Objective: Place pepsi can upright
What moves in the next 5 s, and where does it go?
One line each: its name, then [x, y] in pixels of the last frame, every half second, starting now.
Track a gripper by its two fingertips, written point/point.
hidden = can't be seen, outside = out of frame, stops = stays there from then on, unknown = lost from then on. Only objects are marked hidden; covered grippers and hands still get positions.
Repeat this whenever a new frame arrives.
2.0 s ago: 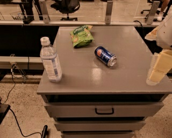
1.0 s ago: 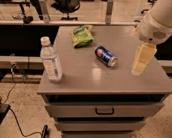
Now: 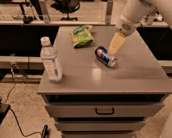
blue pepsi can: [106, 56] [106, 56] [106, 56] [106, 56] [106, 57] [106, 58] [106, 58] [108, 56] [113, 53] [118, 49] [120, 46]
robot gripper: [110, 56]/[115, 33] [103, 59]/[110, 37] [96, 63]/[106, 41] [91, 66]/[103, 45] [89, 68]/[102, 49] [90, 66]/[102, 51] [93, 64]/[100, 53] [95, 62]/[102, 51] [99, 57]/[105, 47] [104, 49]/[110, 41] [107, 44]/[113, 36]

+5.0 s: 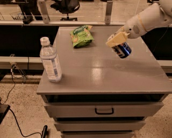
blue pepsi can: [120, 46] [120, 45] [121, 45] [119, 44] [117, 45] [114, 45] [113, 46] [113, 46] [113, 48] [113, 49] [113, 51]
robot gripper: [107, 44]/[113, 36] [110, 42]/[114, 34] [113, 41]/[116, 33] [111, 41]/[114, 33] [110, 40]/[114, 33] [110, 39]/[113, 33] [110, 38]/[113, 33] [109, 40]/[112, 34] [108, 43]/[111, 36] [108, 45]/[111, 38] [108, 47]/[111, 39]

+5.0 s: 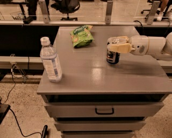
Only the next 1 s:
blue pepsi can: [113, 51] [114, 52] [116, 54]
robot gripper: [108, 47]/[111, 39] [110, 50]/[112, 39] [116, 55]/[116, 37]

